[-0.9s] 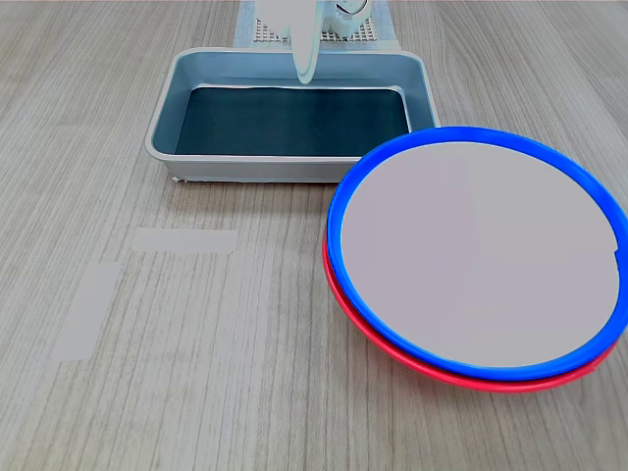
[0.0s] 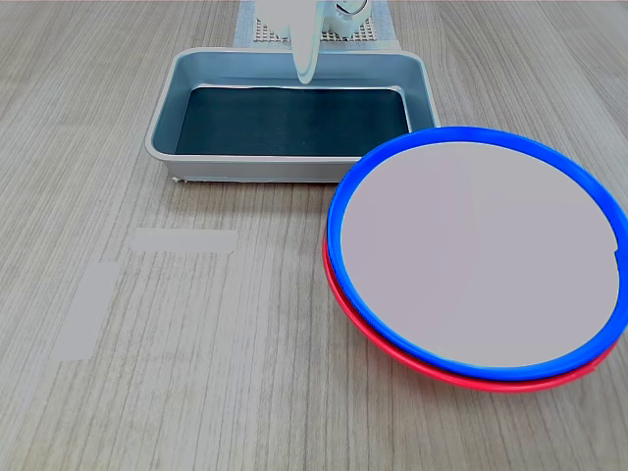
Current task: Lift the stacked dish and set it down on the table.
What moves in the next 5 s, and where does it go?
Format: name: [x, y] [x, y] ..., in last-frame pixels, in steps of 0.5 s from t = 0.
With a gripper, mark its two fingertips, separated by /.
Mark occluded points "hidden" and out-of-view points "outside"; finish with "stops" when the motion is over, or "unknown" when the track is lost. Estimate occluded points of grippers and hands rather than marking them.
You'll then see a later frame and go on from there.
blue-rimmed white dish: [480, 253] [480, 253] [480, 253] [480, 253] [480, 253] [482, 257] [479, 255] [479, 255] [485, 259] [498, 262] [506, 263]
white robot gripper: [305, 82]/[303, 75] [315, 65]/[319, 59] [326, 48]/[334, 43] [363, 90]/[394, 97] [401, 140]/[449, 156] [418, 171]/[467, 190] [413, 174]/[462, 193] [397, 150]/[448, 173] [403, 174]/[461, 193] [410, 187]/[446, 198] [417, 186]/[434, 192]

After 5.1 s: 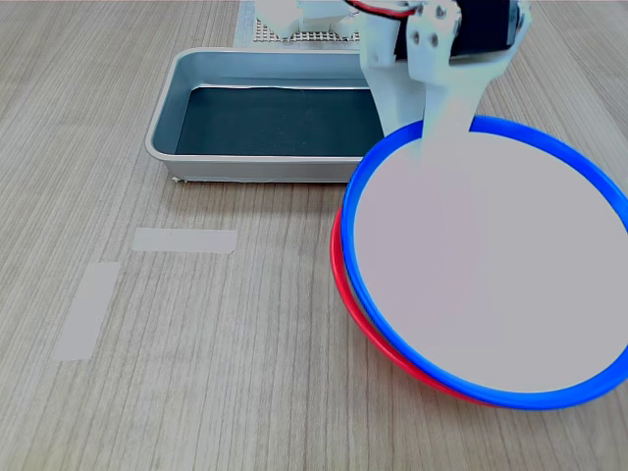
blue-rimmed white dish: [503, 262] [390, 187] [185, 199] [156, 261] [163, 274] stops
white robot gripper: [417, 175]/[434, 182] [336, 98]/[344, 105] [204, 119]/[196, 121] [175, 186]/[166, 191] [189, 199]/[180, 205] [199, 189]/[191, 201] [218, 110]/[211, 121] [265, 64]/[262, 56] [316, 76]/[314, 66] [319, 83]/[317, 75] [319, 83]/[317, 75]

